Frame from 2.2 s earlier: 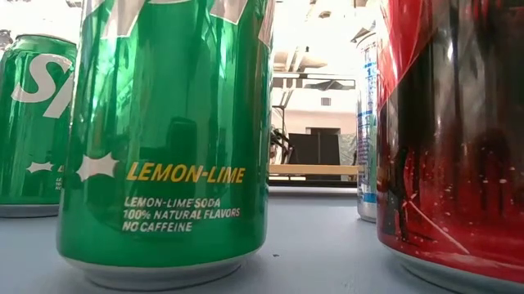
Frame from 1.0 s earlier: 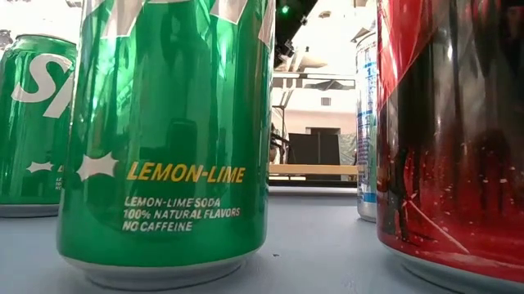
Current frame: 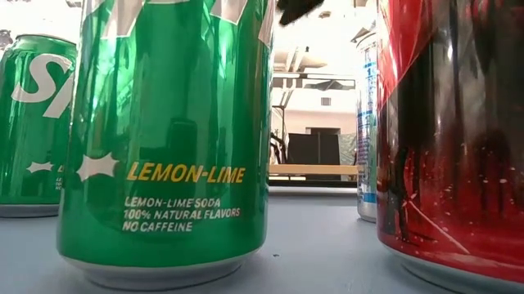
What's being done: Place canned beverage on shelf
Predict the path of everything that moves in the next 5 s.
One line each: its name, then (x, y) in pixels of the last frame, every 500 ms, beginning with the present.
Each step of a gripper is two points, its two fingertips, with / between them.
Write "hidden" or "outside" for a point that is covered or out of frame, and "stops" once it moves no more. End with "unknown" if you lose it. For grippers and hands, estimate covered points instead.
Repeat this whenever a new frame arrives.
silver and blue can: (400, 126) (400, 126) (400, 126) (400, 126) (400, 126) (400, 126) (400, 126) (400, 126) (400, 126) (400, 126) (396, 112)
left gripper: outside outside outside outside outside (355, 11)/(409, 0) (356, 20)/(414, 0) (355, 29)/(417, 0) (353, 37)/(421, 0) (361, 69)/(428, 30) (364, 82)/(420, 59)

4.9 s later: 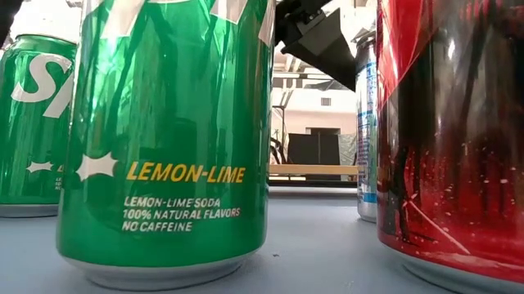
silver and blue can: (400, 126) (384, 57) (338, 8) (315, 0) hidden hidden hidden hidden hidden hidden hidden
left gripper: (364, 96)/(422, 69) (361, 24)/(416, 17) outside outside outside outside outside outside outside outside outside

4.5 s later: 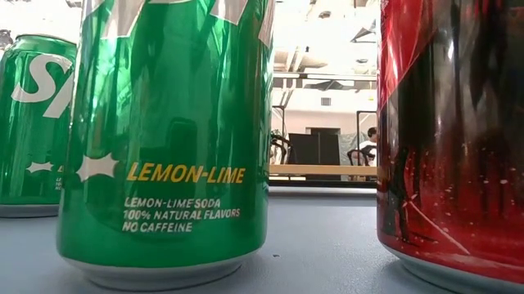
left gripper: outside outside outside outside outside outside outside outside (37, 0)/(94, 42) (43, 7)/(94, 52) (54, 48)/(93, 76)

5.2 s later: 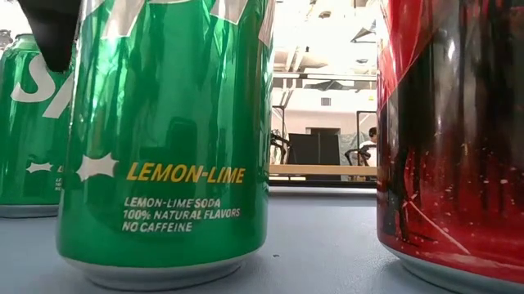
green Sprite can: (39, 126) (54, 100) hidden (270, 26) (280, 67) (289, 109) (289, 118) (288, 128) (289, 131) stops
left gripper: (59, 72)/(92, 88) (79, 45)/(106, 64) outside outside outside (281, 91)/(277, 95) (281, 101)/(280, 101) (281, 111)/(284, 108) (285, 113)/(288, 109) (293, 100)/(298, 95) (304, 60)/(301, 64)

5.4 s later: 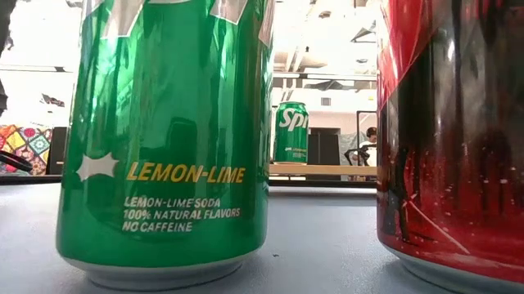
right gripper: outside (293, 68)/(296, 67) (282, 100)/(287, 100) (279, 101)/(284, 101) (278, 102)/(282, 102) outside outside outside outside outside outside

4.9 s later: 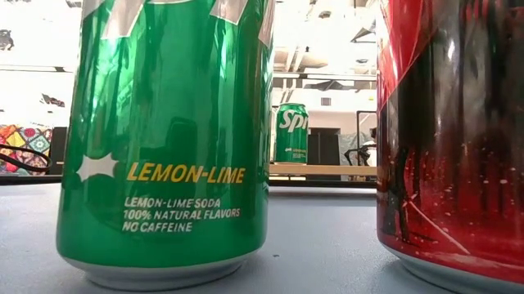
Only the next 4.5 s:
green Sprite can: hidden hidden (88, 29) hidden hidden (298, 57) (300, 104) (296, 110) (293, 115) (290, 115)
left gripper: outside outside outside outside outside (284, 36)/(281, 43) (287, 82)/(286, 87) (283, 88)/(285, 91) (279, 93)/(285, 96) (286, 94)/(290, 96)

